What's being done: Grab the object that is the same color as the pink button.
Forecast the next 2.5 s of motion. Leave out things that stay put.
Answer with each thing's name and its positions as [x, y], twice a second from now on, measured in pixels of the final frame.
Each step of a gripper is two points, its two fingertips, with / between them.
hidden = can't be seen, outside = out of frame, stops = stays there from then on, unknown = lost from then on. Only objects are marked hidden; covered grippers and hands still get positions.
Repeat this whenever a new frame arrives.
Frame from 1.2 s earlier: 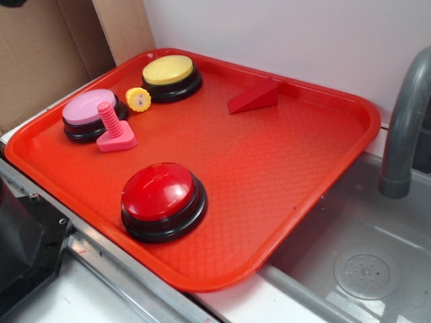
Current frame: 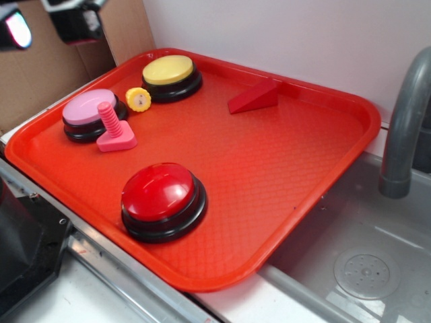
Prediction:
pink toy bolt: [115, 131] [115, 131] [115, 131] [115, 130] [117, 129] [115, 116]
robot's right gripper: [29, 47]/[85, 39] [62, 88]/[116, 68] [78, 109]/[126, 89] [94, 132]/[137, 112] [107, 133]/[131, 121] [113, 111]/[140, 104]

